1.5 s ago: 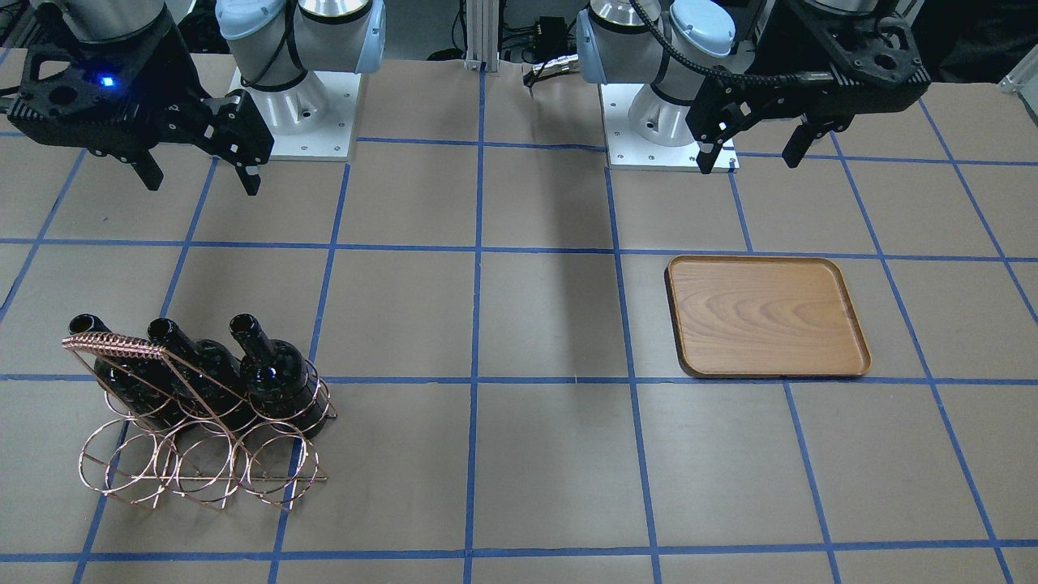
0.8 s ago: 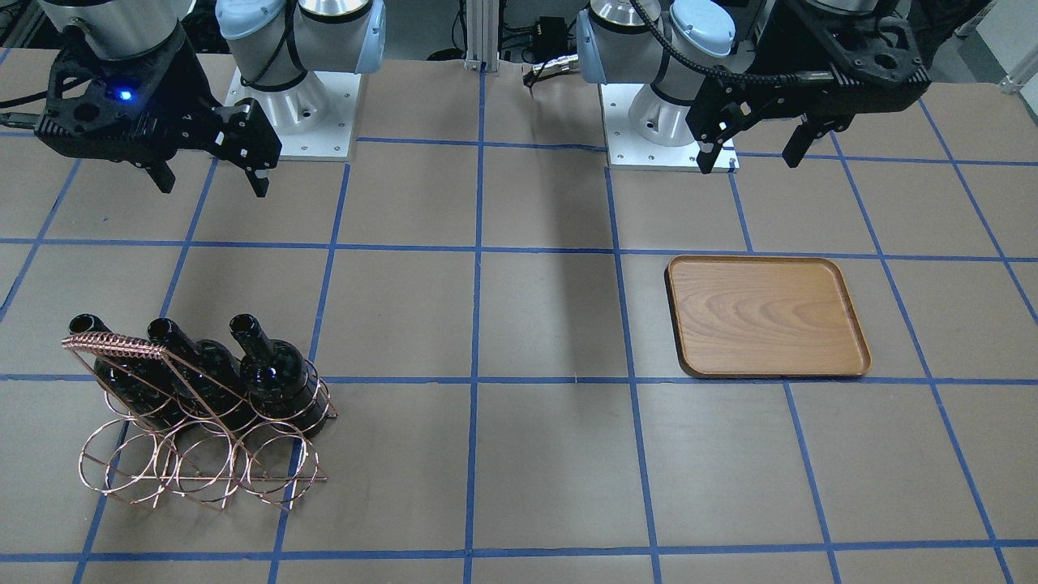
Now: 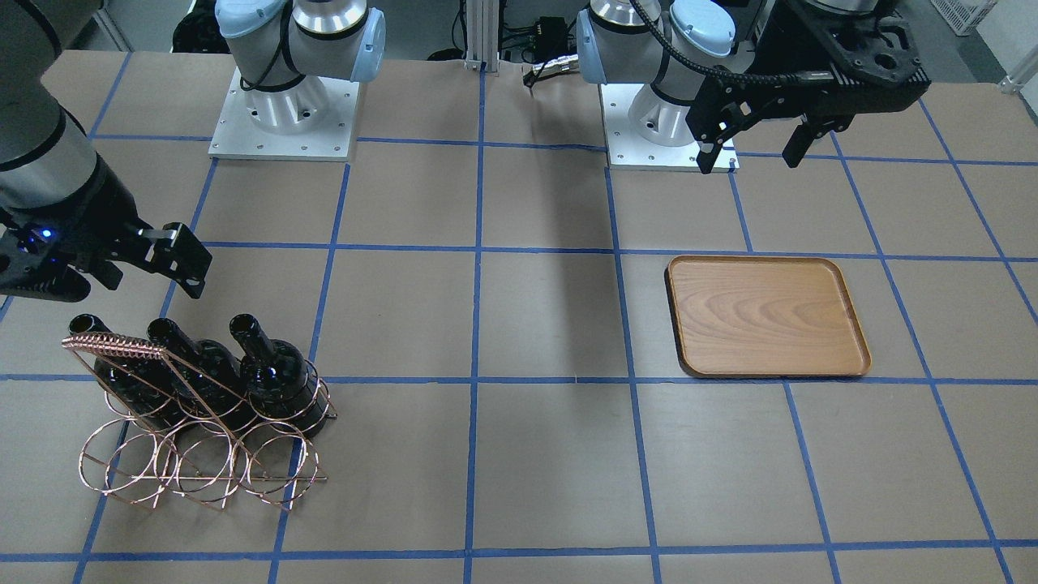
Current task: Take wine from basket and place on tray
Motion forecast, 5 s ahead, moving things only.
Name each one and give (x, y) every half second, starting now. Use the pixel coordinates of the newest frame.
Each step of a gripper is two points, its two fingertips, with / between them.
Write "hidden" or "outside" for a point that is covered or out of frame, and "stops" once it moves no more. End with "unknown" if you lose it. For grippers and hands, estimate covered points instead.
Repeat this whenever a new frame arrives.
dark wine bottle: (208, 378) (208, 378) (208, 378) (207, 367) (202, 319) (197, 271) (225, 235) (398, 255) (450, 280) (496, 302) (496, 302)
robot's right gripper: (195, 282)/(117, 273) (195, 333)/(126, 325) (205, 342)/(156, 338) (204, 335)/(168, 333) (189, 321)/(161, 319) (151, 231)/(118, 228) (234, 139)/(202, 135) (405, 193)/(377, 186) (486, 245)/(462, 238) (508, 257)/(484, 250) (506, 259)/(484, 253)

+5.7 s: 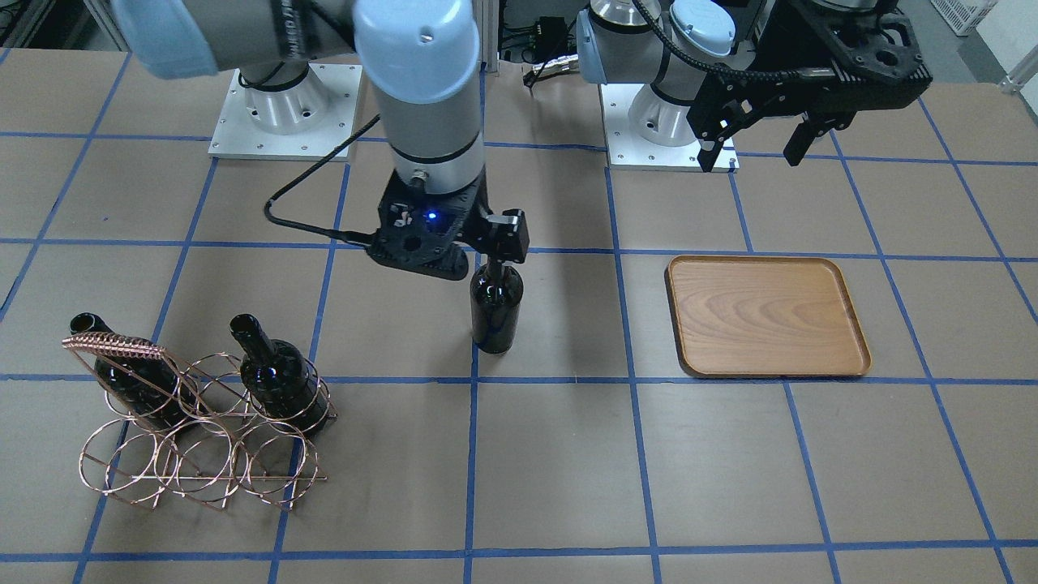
dark wine bottle: (496, 302) (496, 302) (496, 302) (496, 302) (496, 302) (496, 302) (496, 302) (496, 302) (508, 293) (563, 274) (680, 272)
robot's left gripper: (785, 161)/(707, 166) (784, 162)/(706, 167) (784, 162)/(705, 167) (782, 166)/(704, 170) (774, 190)/(696, 196) (688, 230)/(609, 236) (575, 260)/(499, 267) (528, 259)/(463, 263) (510, 256)/(487, 257) (582, 230)/(558, 229) (745, 212)/(722, 209)
robot's right gripper: (487, 269)/(416, 254) (334, 221)/(245, 217) (296, 194)/(208, 191) (279, 181)/(235, 180) (282, 175)/(204, 170) (285, 174)/(195, 168) (286, 173)/(197, 166) (288, 175)/(199, 169) (292, 176)/(204, 170) stops

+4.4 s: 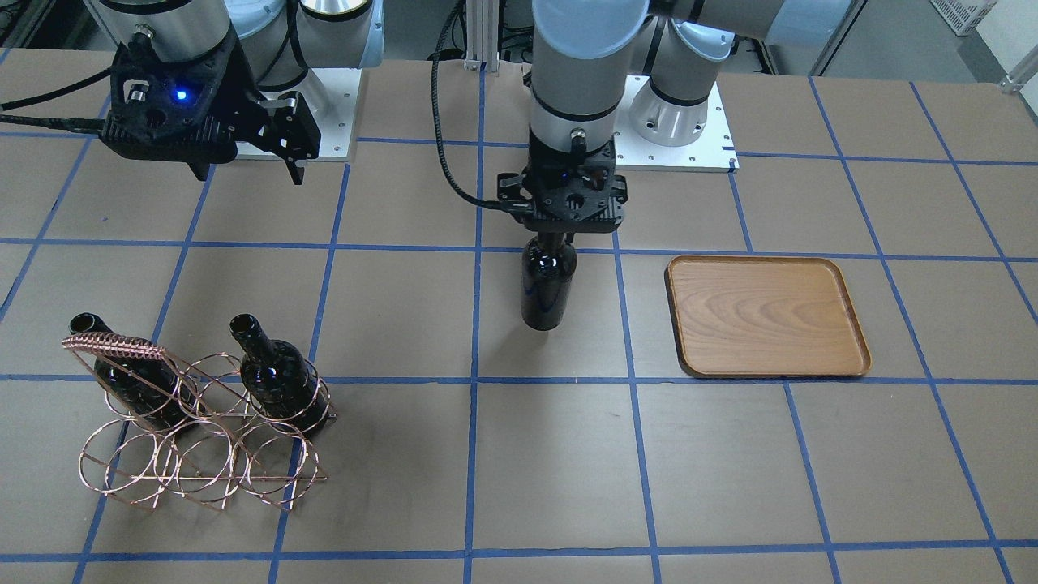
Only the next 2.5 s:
dark wine bottle: (548, 274) (665, 273) (782, 271) (804, 275) (799, 280) (798, 282)
robot's left gripper: (566, 234)/(542, 233) (722, 214)/(699, 210) (855, 219)/(833, 216) (865, 239)/(843, 237) (852, 240)/(831, 238) (880, 238)/(825, 233)

